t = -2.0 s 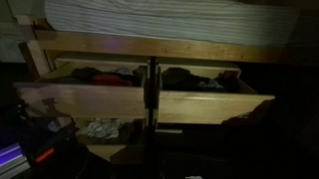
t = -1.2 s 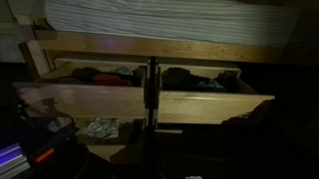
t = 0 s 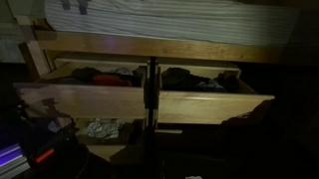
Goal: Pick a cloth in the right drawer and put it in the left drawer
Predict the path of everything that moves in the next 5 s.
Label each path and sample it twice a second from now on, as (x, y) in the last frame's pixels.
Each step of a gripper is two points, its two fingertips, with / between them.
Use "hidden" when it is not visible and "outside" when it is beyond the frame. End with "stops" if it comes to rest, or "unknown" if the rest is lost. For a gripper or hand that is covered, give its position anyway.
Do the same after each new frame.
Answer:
black robot gripper: outside (142, 14)/(168, 17) (161, 31)/(183, 35) (154, 32)/(177, 37) (159, 49)/(185, 55) (162, 55)/(186, 57) (163, 65)/(185, 63) (171, 64)/(192, 61) (182, 66)/(202, 62) (182, 68)/(200, 64) (179, 68)/(197, 65)

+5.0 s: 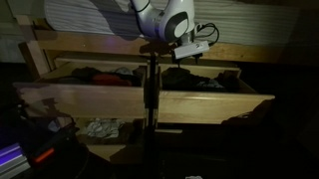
black cloth: (187, 87) (187, 87) (187, 87) (187, 87) (187, 87) (187, 87) (186, 88) (186, 89) (187, 88) (191, 86) (192, 77)
black robot gripper: (179, 68)/(197, 65) (179, 75)/(197, 72) (179, 82)/(197, 80) (181, 87)/(198, 84) (178, 91)/(195, 89) (177, 93)/(193, 93) (177, 97)/(190, 98) (181, 99)/(185, 99) (185, 95)/(187, 95) (192, 82)/(194, 82) (199, 66)/(201, 66)

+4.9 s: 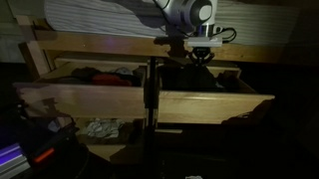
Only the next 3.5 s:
black cloth: (195, 83) (183, 63) (171, 43) (155, 23) (107, 22) (105, 48) (105, 61) (111, 77)
black robot gripper: (199, 66)/(201, 66) outside outside outside outside (102, 21)/(105, 21) (103, 32)/(106, 32) (108, 43)/(113, 42)

